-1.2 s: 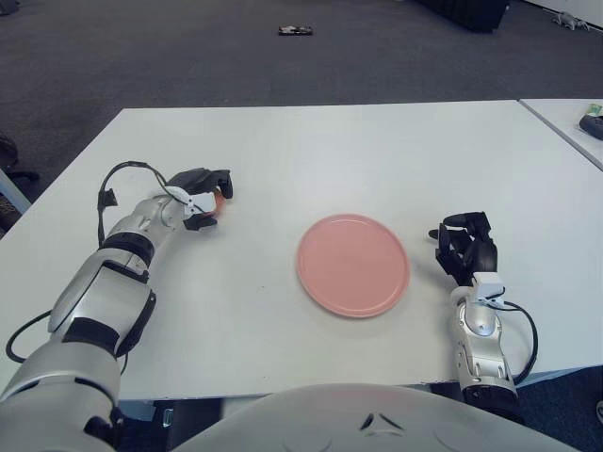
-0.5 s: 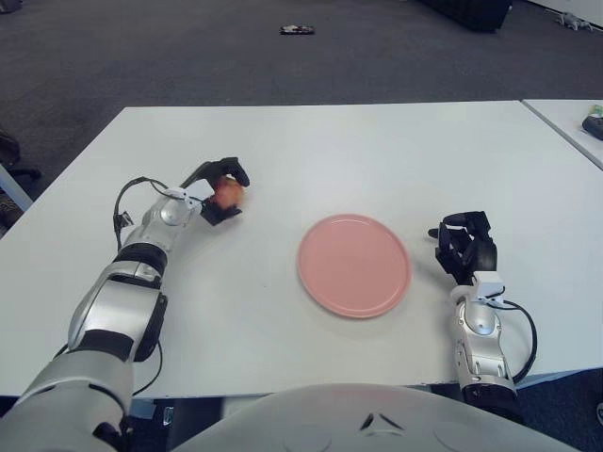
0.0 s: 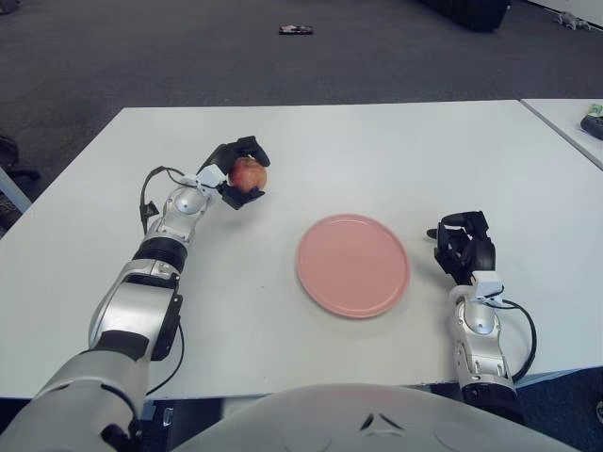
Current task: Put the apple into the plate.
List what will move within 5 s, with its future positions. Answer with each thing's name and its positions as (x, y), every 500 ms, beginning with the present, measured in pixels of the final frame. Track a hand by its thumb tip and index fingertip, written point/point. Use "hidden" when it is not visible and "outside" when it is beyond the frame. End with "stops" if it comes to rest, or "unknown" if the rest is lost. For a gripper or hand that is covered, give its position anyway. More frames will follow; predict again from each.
red apple: (248, 175) (280, 178) (305, 207) (320, 243) (326, 237) (330, 231) (333, 232) (336, 236) (337, 240) stops
pink plate: (352, 266) (352, 266) (352, 266) (352, 265) (352, 265) (351, 265) (351, 265) (354, 269) (358, 275) stops
left robot hand: (264, 193)/(268, 165) (293, 200)/(301, 169) (311, 233)/(329, 207) (317, 269)/(345, 254) (321, 261)/(350, 251) (326, 253)/(353, 246) (330, 260)/(362, 241) (335, 272)/(375, 228) (338, 271)/(378, 215) (337, 263)/(375, 209) (331, 239)/(365, 182)

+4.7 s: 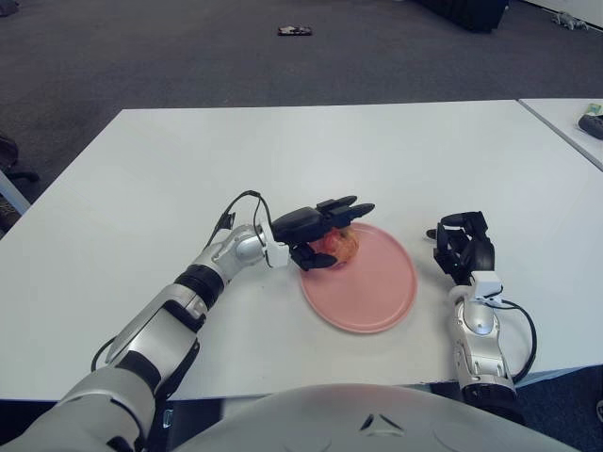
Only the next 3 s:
left robot hand: (335, 261)/(374, 206) (328, 225)/(359, 167) (294, 185)/(304, 121) (260, 149)/(249, 125) (258, 164)/(246, 151) (250, 185)/(251, 174) (253, 197)/(257, 188)

